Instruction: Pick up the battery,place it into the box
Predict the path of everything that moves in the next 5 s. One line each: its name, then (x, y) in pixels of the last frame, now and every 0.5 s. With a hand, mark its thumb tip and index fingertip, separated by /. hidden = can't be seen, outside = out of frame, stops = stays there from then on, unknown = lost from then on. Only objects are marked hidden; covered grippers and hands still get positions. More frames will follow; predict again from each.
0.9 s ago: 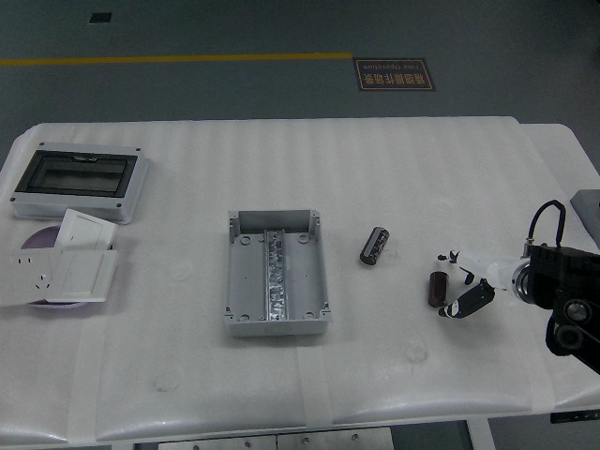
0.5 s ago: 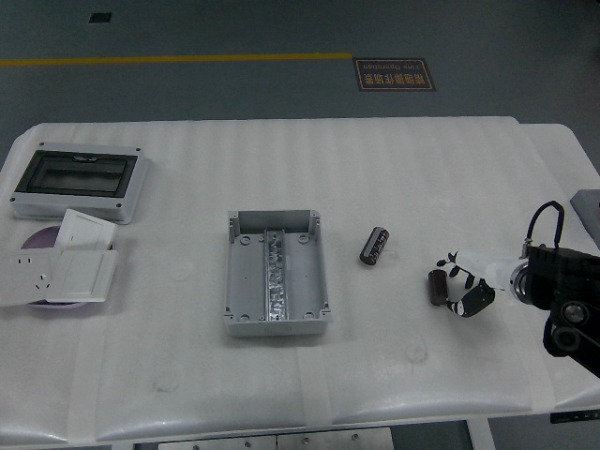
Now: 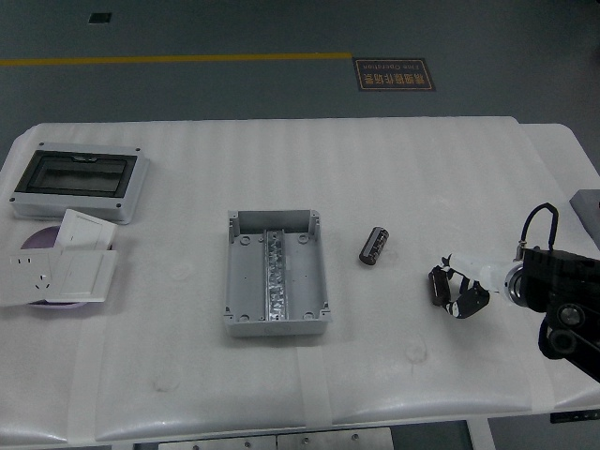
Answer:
dark cylindrical battery: (440, 287) (440, 287) (416, 251) (319, 208) (298, 231) (279, 255) (297, 248) (303, 251) stops
dark battery with grey stripe: (374, 246) (374, 246) (374, 246) (374, 246) (374, 246) hidden (374, 246) (374, 246) (375, 246) (376, 249) (339, 228)
white and black robot hand: (445, 303)/(433, 270) (445, 302)/(435, 269) (418, 269)/(412, 234) (316, 230)/(318, 189) (299, 252)/(294, 211) (293, 269)/(289, 216) (344, 261)/(345, 207) (367, 265)/(370, 214) (367, 268)/(374, 219) (366, 268)/(382, 228) (329, 247)/(345, 209)

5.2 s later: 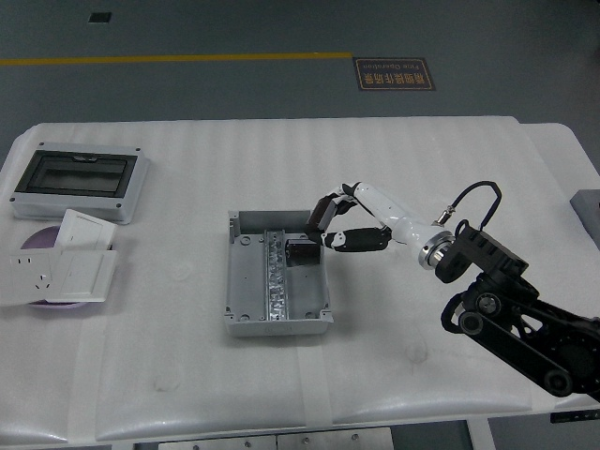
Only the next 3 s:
dark battery with grey stripe: (321, 217) (285, 234) (279, 280) stops
white and black robot hand: (310, 236)/(325, 198) (277, 253)/(289, 215) (282, 260)/(285, 212) (321, 220)/(329, 172) (397, 150)/(419, 109) (466, 114)/(491, 81) (483, 117)/(502, 93)

